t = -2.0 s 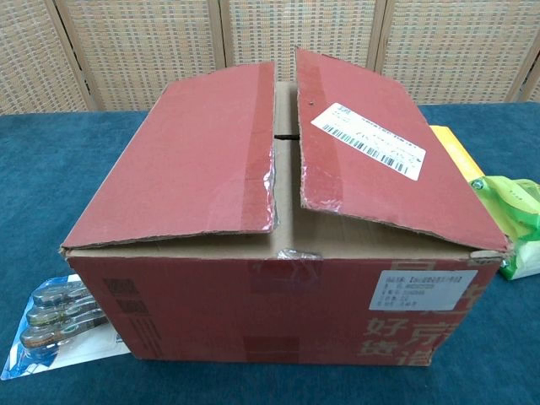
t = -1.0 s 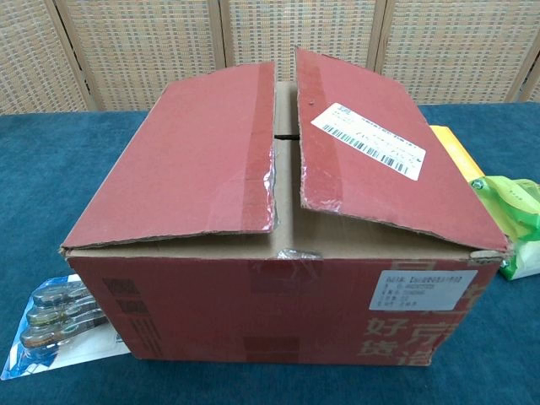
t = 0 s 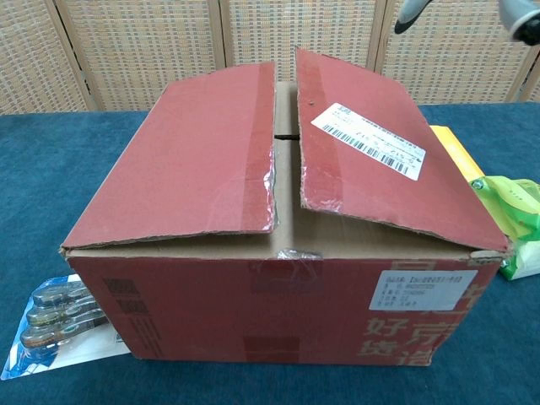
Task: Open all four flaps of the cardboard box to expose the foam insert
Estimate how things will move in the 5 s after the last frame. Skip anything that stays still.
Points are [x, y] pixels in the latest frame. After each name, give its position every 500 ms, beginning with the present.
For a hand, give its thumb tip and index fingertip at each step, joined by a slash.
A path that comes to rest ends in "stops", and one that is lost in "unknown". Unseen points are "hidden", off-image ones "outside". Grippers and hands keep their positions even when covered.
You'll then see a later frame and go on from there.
red cardboard box: [285, 216] [285, 216] [285, 216] [285, 216] [289, 216] [316, 216] [346, 212] stops
right robot hand: [503, 0]/[402, 21] [397, 13]/[314, 69] [354, 40]/[281, 99] [345, 64]/[278, 120] [359, 61]/[292, 115] [424, 6]/[348, 64] [498, 0]/[420, 8] outside outside outside outside

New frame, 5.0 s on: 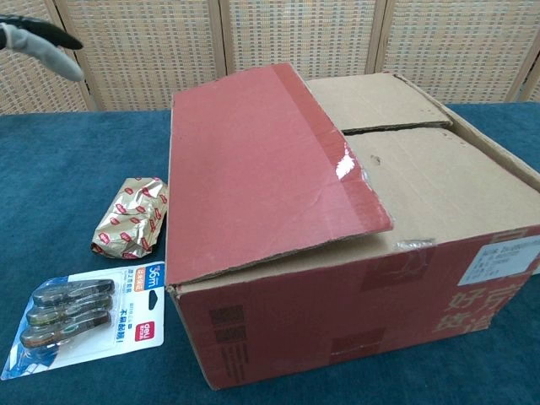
red cardboard box: [344, 215] [344, 215] [344, 215] [344, 215] [344, 215] [344, 215] [344, 215] [344, 214] [341, 211] [337, 209] [319, 208]
left robot hand: [0, 120]/[80, 77] [114, 92]/[200, 70] [220, 69]/[300, 85] [314, 85]/[380, 110] [351, 94]/[403, 131] [344, 92]/[397, 137] [337, 73]/[383, 132] [321, 35]/[367, 106] [290, 6]/[345, 65] [225, 0]/[283, 19] [93, 0]/[169, 35]

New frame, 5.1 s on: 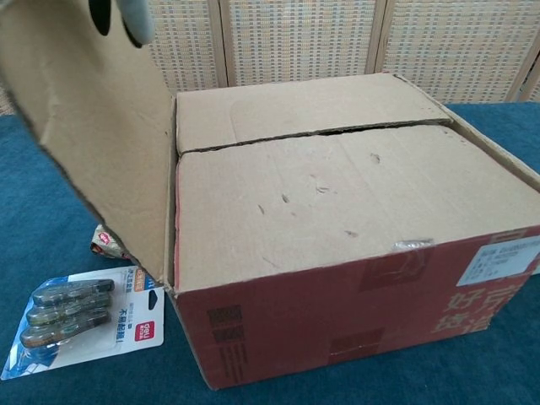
red cardboard box: [315, 208] [316, 221] [312, 222] [311, 222] [311, 222] [311, 222] [311, 222] [309, 220] [304, 210] [300, 195] [300, 192]
left robot hand: [63, 0]/[144, 41] outside [0, 72]/[35, 68] [45, 83]/[97, 59] [141, 106]/[179, 60] [210, 129]/[231, 76] [239, 144]/[249, 90] [238, 141]/[249, 86] [224, 103]/[238, 53] [206, 46]/[220, 6] [195, 7]/[214, 0]

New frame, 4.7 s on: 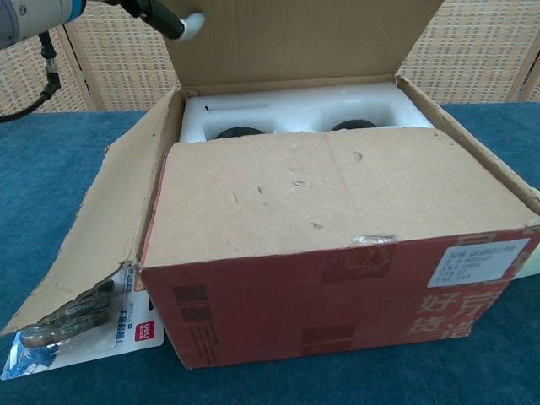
red cardboard box: [300, 192] [300, 192] [300, 192] [300, 208] [300, 217] stops
left robot hand: [201, 17]/[214, 0] [191, 0]/[213, 0] [206, 6]/[226, 0] [198, 13]/[221, 0] [191, 7]/[221, 0] [193, 0]/[232, 0] [197, 0]/[245, 0] [210, 21]/[266, 24] [211, 42]/[272, 48] [198, 67]/[260, 71] [190, 79]/[253, 83]

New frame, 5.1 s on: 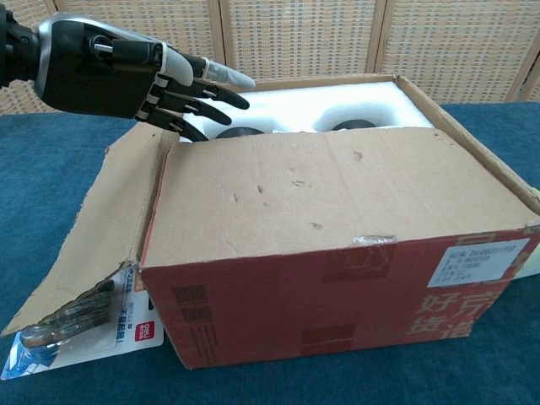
red cardboard box: [300, 217] [300, 217] [303, 217] [305, 210] [307, 195] [307, 186] [304, 182] [298, 191] [304, 233] [308, 253] [308, 253]
left robot hand: [188, 81]/[252, 84] [175, 79]/[243, 86] [161, 42]/[242, 51] [150, 9]/[239, 14] [142, 0]/[238, 1] [133, 0]/[239, 0] [120, 0]/[247, 0] [95, 0]/[276, 0] [66, 13]/[263, 80] [52, 55]/[189, 103] [0, 57]/[66, 79]

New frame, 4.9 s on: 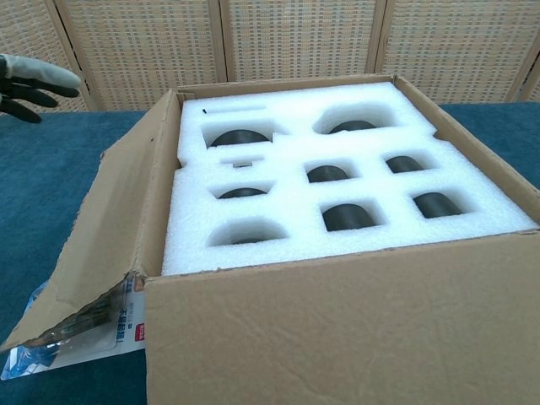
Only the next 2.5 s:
left robot hand: [0, 55]/[78, 83] [0, 68]/[16, 67] [0, 83]/[34, 68] [0, 63]/[29, 39] outside outside

